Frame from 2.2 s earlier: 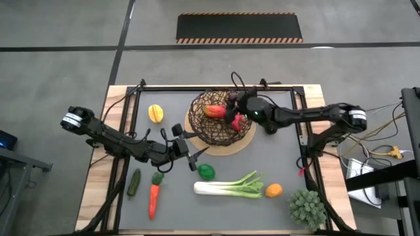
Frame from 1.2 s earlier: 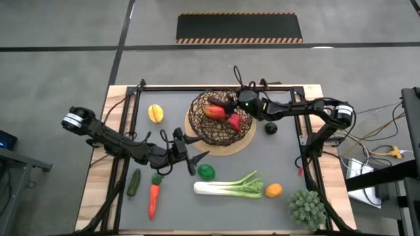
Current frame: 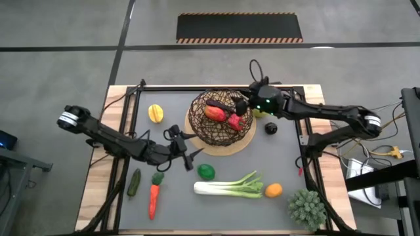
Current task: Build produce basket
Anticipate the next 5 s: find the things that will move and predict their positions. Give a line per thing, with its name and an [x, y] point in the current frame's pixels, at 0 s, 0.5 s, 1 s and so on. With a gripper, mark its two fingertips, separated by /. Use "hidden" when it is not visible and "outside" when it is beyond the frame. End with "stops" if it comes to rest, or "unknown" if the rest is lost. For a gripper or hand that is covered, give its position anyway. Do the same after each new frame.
yellow starfruit: [156, 113] hidden hidden [156, 119] [154, 123] [154, 123] [154, 122] [167, 127] [180, 133] [194, 138] [199, 141]
robot's left gripper: [199, 134]/[203, 146] [170, 110]/[179, 116] [155, 104]/[164, 107] [157, 108]/[163, 109] [156, 111]/[161, 113] [151, 116]/[158, 119] [156, 117]/[156, 117] [161, 109]/[162, 109] [181, 119]/[181, 120] [190, 138]/[190, 138] [197, 142]/[197, 142]
robot's right gripper: [232, 97]/[239, 92] [229, 121]/[233, 113] [227, 126]/[230, 118] [226, 126]/[230, 118] [227, 127]/[230, 118] [227, 127]/[231, 119] [227, 128]/[231, 119] [227, 129]/[231, 120] [213, 134]/[217, 123] [208, 139]/[209, 126] [209, 144]/[208, 130]

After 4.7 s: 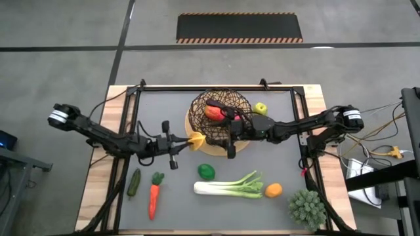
yellow starfruit: [196, 141] [201, 141] [203, 140] [210, 129] [217, 119] [211, 119] [206, 119] stops
robot's left gripper: [193, 140]/[193, 141] [198, 141]/[198, 141] [199, 140]/[200, 142] [198, 136]/[201, 145] [188, 122]/[193, 132] [187, 122]/[193, 132] [187, 121]/[193, 131] [189, 127]/[194, 137] [197, 152]/[196, 163] [199, 172]/[198, 183] [203, 172]/[202, 187]
robot's right gripper: [208, 139]/[209, 126] [209, 144]/[208, 131] [209, 141]/[208, 135] [209, 139]/[209, 134] [219, 119]/[221, 116] [210, 117]/[213, 115] [203, 120]/[209, 115] [210, 122]/[215, 115] [222, 148]/[224, 138] [230, 172]/[229, 161] [238, 184]/[236, 173]

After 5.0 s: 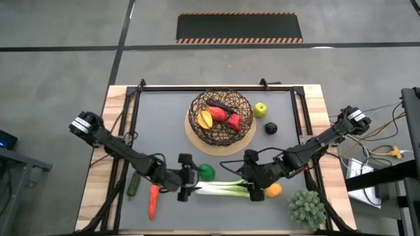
green lime: [206, 172] [206, 172] [206, 172] [208, 173] [211, 171] [212, 165] [212, 162] [215, 146] [219, 127] stops
robot's left gripper: [203, 172]/[202, 187] [208, 166]/[206, 180] [208, 167]/[206, 178] [209, 164]/[208, 174] [209, 163]/[208, 175] [211, 156]/[212, 168] [210, 154]/[212, 169] [207, 149]/[209, 167] [195, 141]/[197, 158] [192, 138]/[194, 156] [191, 137]/[194, 155]
robot's right gripper: [238, 184]/[236, 173] [237, 183]/[236, 172] [236, 180]/[236, 169] [228, 177]/[228, 166] [220, 178]/[219, 163] [217, 171]/[216, 157] [216, 167]/[215, 158] [215, 156]/[216, 147] [218, 124]/[222, 119] stops

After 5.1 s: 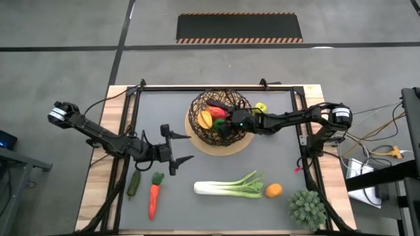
orange carrot: [154, 195] [154, 195] [154, 195] [154, 195] [155, 195] [156, 195] [161, 191] [177, 173] [186, 165] [196, 157] [203, 152]
robot's left gripper: [191, 137]/[194, 155] [192, 140]/[194, 158] [178, 165]/[186, 176] [151, 183]/[162, 193] [150, 194]/[161, 202] [150, 194]/[158, 200] [162, 191]/[164, 194] [178, 167]/[180, 171] [192, 159]/[193, 164] [197, 150]/[199, 155] [207, 150]/[208, 155]
robot's right gripper: [219, 122]/[225, 118] [220, 119]/[226, 114] [221, 126]/[225, 118] [221, 126]/[226, 118] [222, 126]/[226, 118] [222, 126]/[226, 118] [221, 130]/[225, 122] [217, 145]/[219, 135] [205, 160]/[204, 146] [204, 158]/[203, 145] [203, 157]/[203, 144]

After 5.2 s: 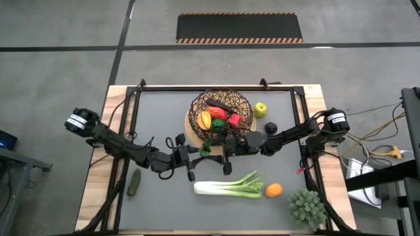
orange carrot: [204, 151] [204, 152] [209, 141] [222, 107] [226, 101] stops
robot's left gripper: [207, 150]/[208, 155] [206, 148]/[209, 157] [202, 144]/[206, 157] [200, 141]/[204, 154] stops
robot's right gripper: [203, 155]/[203, 146] [203, 153]/[203, 148] [206, 143]/[206, 138] [221, 103]/[224, 100] [224, 98]/[228, 95] [225, 100]/[231, 97] [227, 99]/[235, 95] [248, 102]/[257, 98] [265, 115]/[278, 110] [267, 124]/[279, 118] [266, 130]/[277, 124]

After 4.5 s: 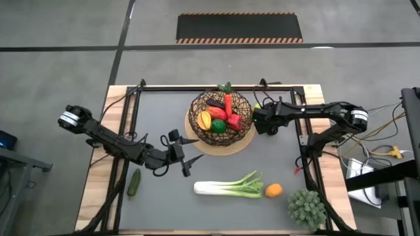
dark mangosteen: [271, 128] [271, 128] [269, 127] [258, 119] [244, 134] [234, 152] [232, 152] [230, 151] [225, 138] [223, 130] [222, 125]
robot's left gripper: [199, 141]/[203, 154] [199, 141]/[203, 154] [199, 141]/[203, 154] [200, 140]/[204, 153] [203, 143]/[206, 158] [221, 148]/[224, 163] [224, 143]/[227, 157] [224, 146]/[226, 156] [219, 135]/[223, 143] [217, 128]/[222, 135] [217, 125]/[222, 130]
robot's right gripper: [267, 124]/[279, 118] [266, 130]/[277, 124] [268, 130]/[276, 126] [261, 112]/[269, 107] [241, 153]/[240, 141] [230, 158]/[229, 145] [230, 157]/[229, 145] [229, 156]/[228, 144] [230, 146]/[232, 130] [241, 131]/[246, 119] [240, 133]/[245, 121]

